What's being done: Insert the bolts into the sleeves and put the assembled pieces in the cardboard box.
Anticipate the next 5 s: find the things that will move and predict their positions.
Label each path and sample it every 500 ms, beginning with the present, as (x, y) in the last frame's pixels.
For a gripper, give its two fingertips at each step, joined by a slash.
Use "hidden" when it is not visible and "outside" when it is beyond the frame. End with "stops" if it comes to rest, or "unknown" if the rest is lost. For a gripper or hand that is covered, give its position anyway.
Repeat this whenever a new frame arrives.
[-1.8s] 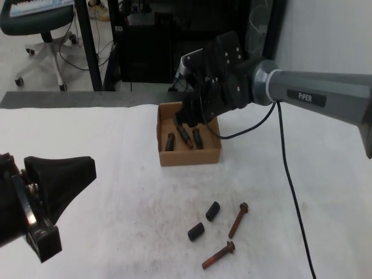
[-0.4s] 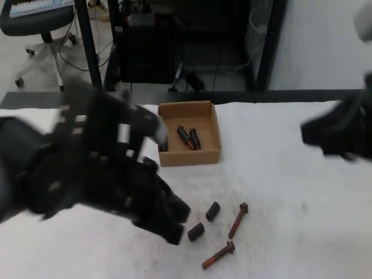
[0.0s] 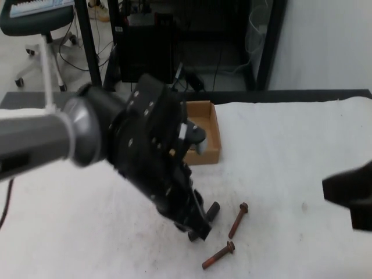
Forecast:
black cylindrical sleeve: (196, 232) (196, 232) (196, 232) (196, 232) (196, 232) (196, 232) (170, 214) (149, 228) (145, 234) stops
left gripper: (205, 224)/(199, 202) (197, 235)/(181, 223) (197, 247)/(186, 237) (196, 249)/(186, 239) (196, 248)/(187, 238) (193, 240)/(186, 232) (178, 227)/(170, 221) (151, 235)/(144, 229) (148, 240)/(140, 233) (150, 236)/(139, 227) (180, 195)/(168, 191)
right gripper: (325, 197)/(324, 183) (321, 230)/(318, 216) (319, 231)/(317, 217) (318, 233)/(315, 218) (317, 234)/(314, 219) stops

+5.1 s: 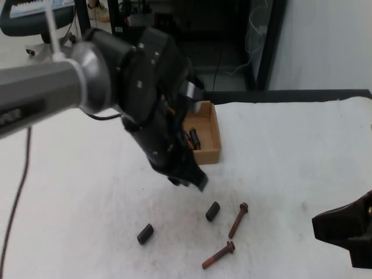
rusty flange bolt: (238, 220) (238, 220) (238, 220) (238, 220) (238, 220) (238, 220) (238, 220) (238, 220) (238, 220) (224, 193) (199, 146)
left gripper: (187, 185)/(175, 183) (237, 197)/(223, 188) (243, 214)/(228, 205) (248, 224)/(234, 216) (247, 222)/(233, 212) (248, 218)/(234, 210) (247, 223)/(233, 214) (247, 227)/(233, 218) (247, 228)/(235, 220) (231, 199)/(221, 192) (204, 150)/(196, 144)
right gripper: (316, 235)/(313, 221) (316, 235)/(313, 220) (324, 239)/(321, 224) (328, 240)/(325, 224) (330, 239)/(327, 223) (338, 233)/(336, 218) (339, 232)/(336, 217) (340, 232)/(337, 217) (340, 232)/(337, 217) (336, 221)/(334, 206) (330, 203)/(328, 187)

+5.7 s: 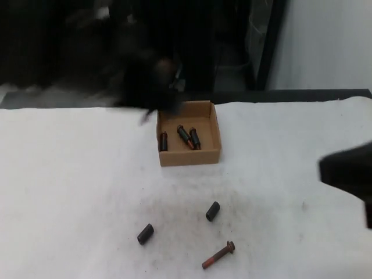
black cylindrical sleeve: (145, 234) (145, 234) (145, 234) (145, 234) (146, 234) (147, 235) (147, 236) (147, 236) (147, 237) (145, 200) (156, 150)
rusty flange bolt: (164, 81) (84, 135) (21, 179) (22, 190) (23, 198) (23, 199) (23, 199) (23, 199) (23, 199) (22, 167) (51, 121)
left gripper: (166, 83)/(161, 76) (89, 129)/(80, 123) (28, 168)/(16, 163) (31, 178)/(18, 173) (33, 186)/(21, 181) (33, 187)/(21, 181) (34, 187)/(22, 181) (34, 187)/(22, 181) (34, 187)/(22, 181) (31, 155)/(18, 150) (56, 112)/(43, 103)
right gripper: (322, 178)/(320, 162) (233, 190)/(234, 169) (160, 203)/(163, 179) (151, 225)/(151, 205) (145, 245)/(143, 227) (149, 246)/(147, 229) (149, 246)/(147, 229) (146, 247)/(144, 231) (144, 247)/(144, 232) (142, 208)/(143, 195) (154, 158)/(155, 144)

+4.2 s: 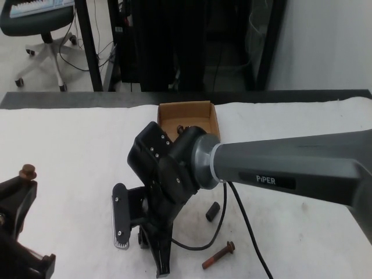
black cylindrical sleeve: (147, 237) (143, 175) (169, 138) (191, 179) (186, 186) (176, 180) (168, 175) (166, 177) stops
rusty flange bolt: (23, 199) (22, 145) (80, 108) (143, 98) (159, 107) (163, 119) (165, 128) (159, 126) (153, 123) stops
left gripper: (34, 187)/(22, 181) (29, 134)/(15, 129) (84, 100)/(73, 88) (147, 92)/(137, 78) (163, 100)/(153, 86) (168, 110)/(159, 97) (170, 118)/(162, 106) (164, 116)/(156, 104) (158, 114)/(150, 101) stops
right gripper: (145, 246)/(144, 232) (141, 183)/(142, 170) (167, 146)/(167, 132) (189, 190)/(190, 172) (184, 197)/(186, 178) (174, 191)/(176, 172) (166, 186)/(168, 167) (164, 188)/(166, 169) stops

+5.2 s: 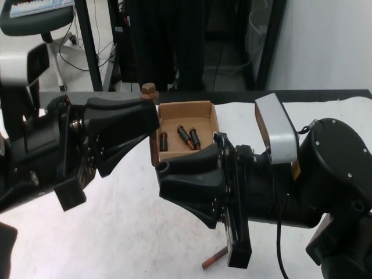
black cylindrical sleeve: (164, 174) (164, 174) (163, 173) (163, 172) (160, 173) (158, 173) (160, 174) (162, 175) (163, 173) (164, 169) (164, 165)
right gripper: (162, 185)/(164, 166) (162, 185)/(164, 165) (161, 184)/(163, 165) (160, 183)/(163, 164) (158, 184)/(161, 164) (156, 184)/(159, 165) (159, 185)/(161, 166) (162, 187)/(163, 167) (162, 185)/(163, 165) (162, 181)/(164, 161) (163, 177)/(165, 157)

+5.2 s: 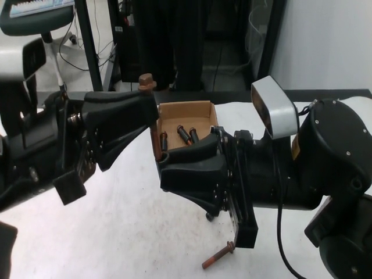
black cylindrical sleeve: (164, 164) (156, 179) (161, 149) (164, 127) (160, 139) (156, 151) (153, 161) (152, 161) (152, 162) stops
rusty flange bolt: (152, 117) (158, 124) (150, 104) (142, 88) (138, 90) (134, 91) (131, 94) (133, 100) (139, 112) (144, 125) (145, 133)
left gripper: (156, 108)/(147, 96) (163, 116)/(153, 103) (155, 96)/(145, 84) (147, 81)/(137, 69) (143, 83)/(132, 71) (138, 85)/(128, 73) (135, 87)/(125, 75) (137, 93)/(127, 80) (143, 104)/(134, 92) (147, 116)/(139, 104) (149, 124)/(141, 111)
right gripper: (163, 176)/(165, 156) (155, 191)/(156, 171) (158, 160)/(162, 141) (160, 138)/(165, 120) (156, 150)/(161, 131) (152, 162)/(157, 143) (149, 172)/(153, 153) (149, 172)/(153, 153) (149, 173)/(153, 154) stops

